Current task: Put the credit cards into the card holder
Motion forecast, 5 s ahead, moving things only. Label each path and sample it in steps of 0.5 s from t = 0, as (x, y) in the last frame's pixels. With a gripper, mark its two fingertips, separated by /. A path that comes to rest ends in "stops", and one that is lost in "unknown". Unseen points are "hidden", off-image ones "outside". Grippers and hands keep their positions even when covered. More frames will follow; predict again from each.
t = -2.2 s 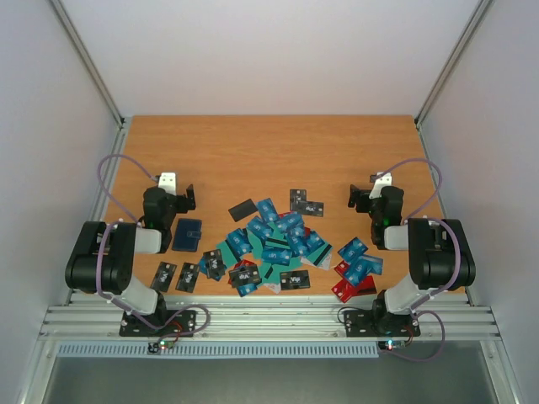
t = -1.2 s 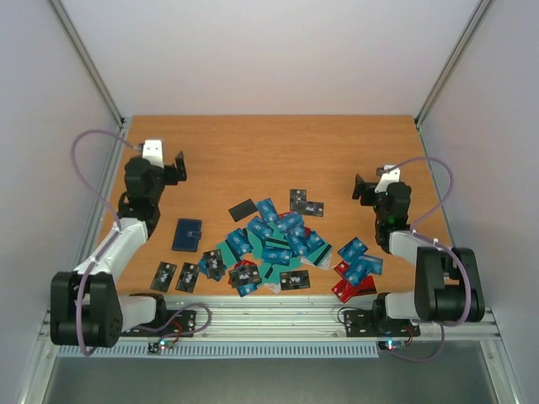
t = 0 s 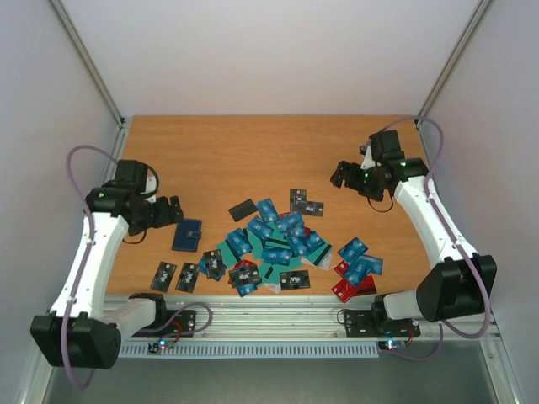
dark blue card holder: (187, 235) (187, 235) (187, 235) (188, 234) (193, 229) (205, 211) (221, 195) (243, 189) (257, 185) (262, 183) (263, 183)
robot's left gripper: (153, 224)/(185, 216) (163, 236)/(187, 228) (170, 241)/(183, 234) (174, 239)/(183, 233) (185, 233)/(187, 232) (190, 215)/(191, 214) (213, 199)/(214, 199) (234, 191)/(235, 190) (250, 188)/(251, 188) (254, 187)/(255, 187) (256, 186)/(256, 186)
robot's right gripper: (330, 186)/(358, 184) (314, 215)/(343, 206) (316, 218)/(346, 210) (316, 219)/(346, 211) (316, 218)/(345, 210) (303, 209)/(326, 201) (277, 211)/(295, 199) (265, 202)/(280, 191) (260, 195)/(272, 187) (264, 191)/(273, 185) (266, 188)/(269, 186)

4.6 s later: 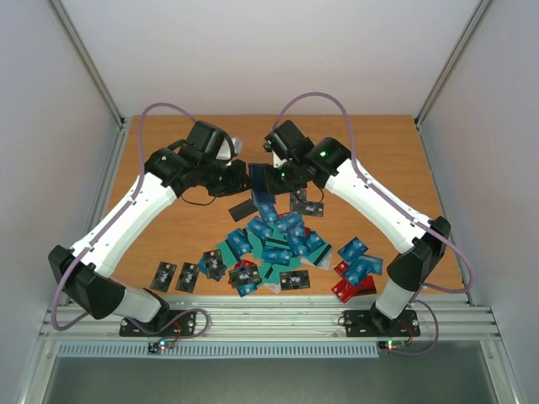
dark blue card holder: (262, 183) (263, 183) (263, 180) (267, 179) (278, 175) (293, 168) (304, 160) (313, 152) (316, 150) (315, 155) (303, 171)
robot's left gripper: (254, 187)/(255, 187) (256, 185)/(257, 185) (259, 183)/(260, 183) (261, 181)/(261, 181) (268, 174)/(269, 174) (282, 168)/(283, 168) (293, 160)/(293, 159) (299, 153)/(299, 153) (302, 150)/(303, 150) (302, 148)/(303, 147) (278, 152)/(285, 145)
robot's right gripper: (264, 190)/(272, 185) (267, 188)/(269, 186) (270, 186)/(270, 186) (290, 188)/(290, 188) (304, 188)/(323, 184) (310, 170)/(322, 171) (314, 167)/(319, 167) (321, 158)/(321, 159) (322, 145)/(322, 145) (324, 143)/(324, 143) (311, 146)/(311, 146)

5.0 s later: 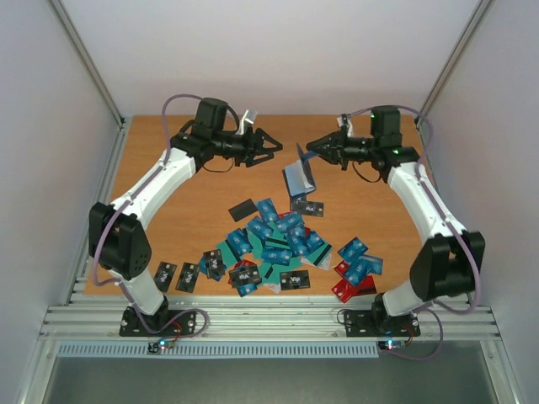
dark blue card holder: (300, 175) (290, 163) (282, 139) (276, 129) (273, 123) (271, 116) (269, 113) (268, 116) (269, 119) (258, 146) (245, 176)
robot's left gripper: (274, 156)/(282, 148) (253, 158)/(258, 149) (255, 146)/(256, 138) (259, 134)/(258, 127) (261, 132)/(260, 126) (262, 129)/(261, 123) (262, 128)/(261, 122) (265, 125)/(262, 118) (261, 120)/(261, 119) (244, 130)/(244, 129) (233, 166)/(234, 166)
robot's right gripper: (306, 148)/(306, 148) (291, 136)/(291, 136) (286, 110)/(286, 110) (280, 100)/(280, 100) (274, 91)/(274, 91) (271, 90)/(271, 90) (271, 82)/(271, 82) (269, 86)/(269, 86) (270, 96)/(271, 96) (285, 156)/(298, 159) (302, 181)/(316, 182)

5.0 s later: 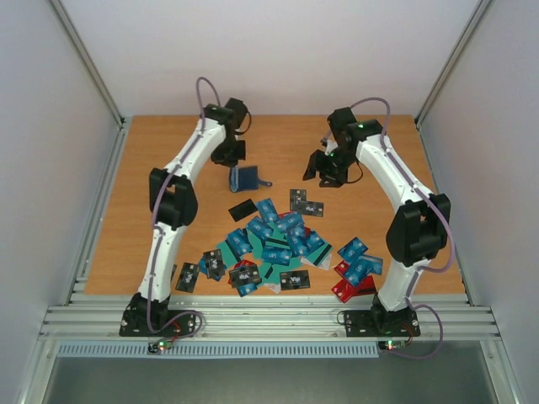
dark blue card holder: (244, 178) (247, 188) (245, 188) (240, 187) (234, 186) (232, 187) (234, 188) stops
robot's left gripper: (234, 166)/(235, 166) (233, 176)/(246, 178) (222, 184)/(237, 184) (216, 186)/(227, 183) (218, 189)/(223, 188) (218, 192)/(223, 190) (211, 185)/(219, 181) (211, 172)/(219, 169) (252, 199)/(260, 200) (276, 248)/(286, 256) (296, 258)/(303, 268)
robot's right gripper: (303, 183)/(317, 183) (307, 193)/(321, 193) (305, 192)/(318, 193) (291, 187)/(302, 190) (255, 178)/(262, 180) (239, 175)/(245, 177) (240, 176)/(246, 176) (255, 185)/(261, 184) (294, 218)/(302, 217) (311, 248)/(327, 249) (336, 274)/(363, 281)

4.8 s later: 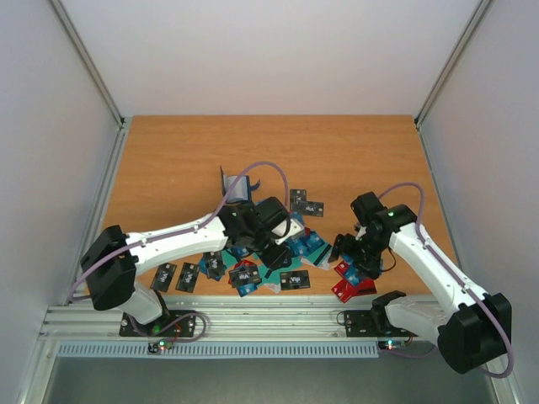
robot's left gripper: (283, 257)/(291, 267) (323, 257)/(330, 263) (323, 261)/(330, 265) (314, 260)/(322, 264) (314, 260)/(321, 264) (313, 258)/(320, 262) (312, 253)/(319, 257) (288, 265)/(296, 270) (283, 271)/(291, 276) (286, 275)/(294, 280) (286, 284)/(293, 288)
robot's right gripper: (328, 266)/(354, 271) (334, 281)/(357, 292) (332, 287)/(355, 300) (332, 291)/(353, 303) (332, 289)/(348, 298) (333, 289)/(347, 296) (330, 278)/(346, 285) (315, 274)/(329, 280) (307, 281)/(321, 286) (303, 283)/(317, 288) (303, 287)/(319, 293)

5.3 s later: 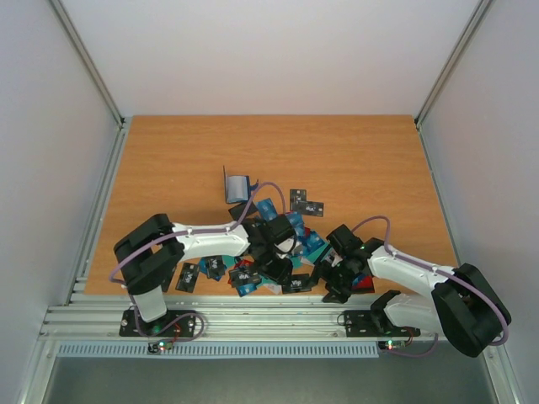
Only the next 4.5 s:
red credit card: (343, 284) (343, 284) (343, 284) hidden hidden (327, 282) stops
robot's left gripper: (283, 282)/(291, 287) (282, 275)/(291, 282) (284, 282)/(293, 288) (288, 287)/(296, 293) (286, 294)/(294, 299) (287, 291)/(295, 296) (293, 284)/(302, 290) (299, 274)/(308, 282) (297, 278)/(305, 285) (295, 280)/(303, 285)
robot's right gripper: (305, 292)/(322, 298) (305, 294)/(322, 299) (304, 294)/(322, 300) (301, 292)/(317, 299) (294, 288)/(307, 295) (296, 289)/(310, 295) (302, 291)/(317, 297) stops

